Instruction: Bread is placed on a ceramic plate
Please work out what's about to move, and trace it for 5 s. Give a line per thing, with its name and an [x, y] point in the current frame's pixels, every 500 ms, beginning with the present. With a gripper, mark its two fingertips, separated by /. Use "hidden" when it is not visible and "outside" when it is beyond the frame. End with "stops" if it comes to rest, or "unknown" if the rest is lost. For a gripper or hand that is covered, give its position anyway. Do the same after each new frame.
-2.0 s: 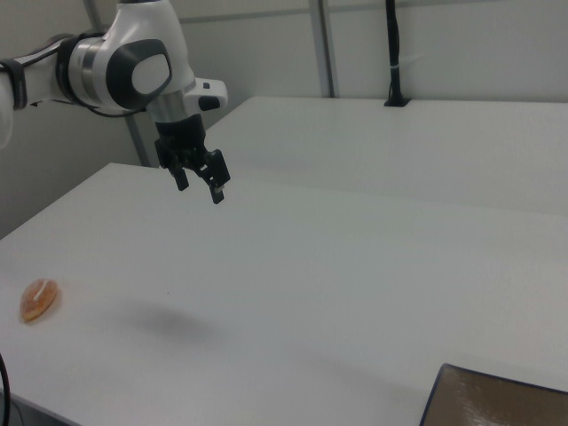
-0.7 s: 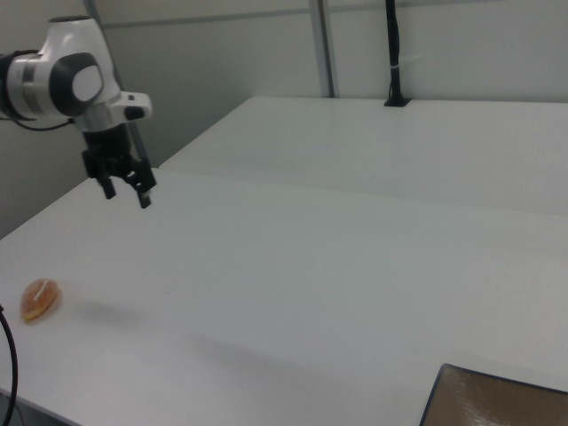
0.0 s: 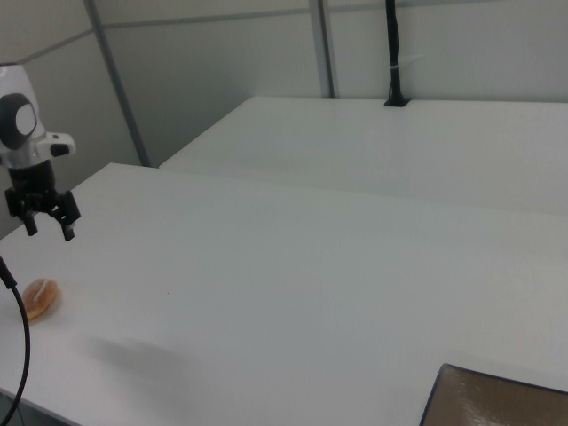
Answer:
oval bread roll: [39, 300] [39, 300] [39, 300] [39, 300] [40, 300] [42, 299] [69, 285] [118, 259] [168, 240] [225, 239] [289, 245]
gripper: [68, 240]/[33, 236] [58, 274]/[25, 275] [62, 286]/[30, 285] [48, 285]/[16, 285] [50, 293]/[18, 292] [50, 301]/[32, 300] [54, 287]/[42, 286] [118, 253]/[108, 252] [173, 242]/[163, 241] [232, 238]/[224, 237] [293, 249]/[284, 247]

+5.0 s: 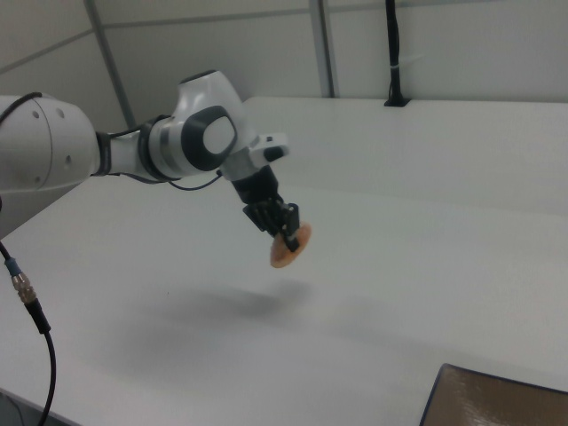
oval bread roll: [290, 245] [339, 279] [387, 314] [432, 347] [470, 379] [508, 411] [521, 424] [515, 424] stops
gripper: [295, 249]/[286, 248] [356, 271]/[344, 269] [405, 310]/[390, 306] [446, 370]/[428, 363] outside/[452, 424] outside/[429, 403] outside/[427, 397] [454, 345]/[397, 314] [374, 263]/[330, 235] [298, 218]/[261, 200] [251, 202]/[217, 189]

